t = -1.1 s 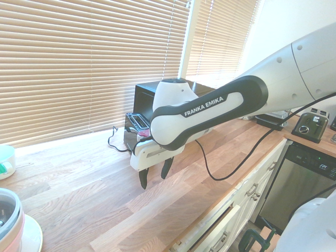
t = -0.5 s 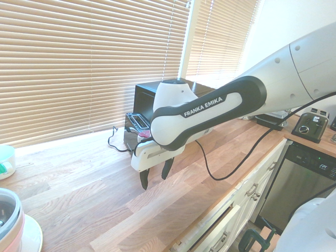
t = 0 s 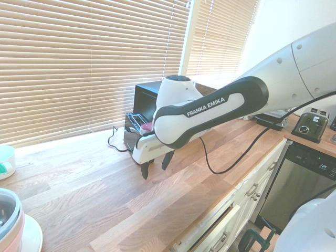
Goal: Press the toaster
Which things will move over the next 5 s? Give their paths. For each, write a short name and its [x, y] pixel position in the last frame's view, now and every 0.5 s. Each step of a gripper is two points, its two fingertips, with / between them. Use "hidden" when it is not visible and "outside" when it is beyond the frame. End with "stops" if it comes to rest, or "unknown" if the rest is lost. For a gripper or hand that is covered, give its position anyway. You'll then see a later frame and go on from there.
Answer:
Franka two-finger gripper: [145, 180]/[164, 170] [143, 163]/[160, 154] [140, 146]/[157, 139] [141, 138]/[152, 134] [144, 135]/[148, 134] [146, 135]/[148, 134] [146, 134]/[149, 132] [148, 134]/[151, 133] [150, 135]/[152, 134] [147, 139]/[149, 138] [145, 142]/[148, 141]

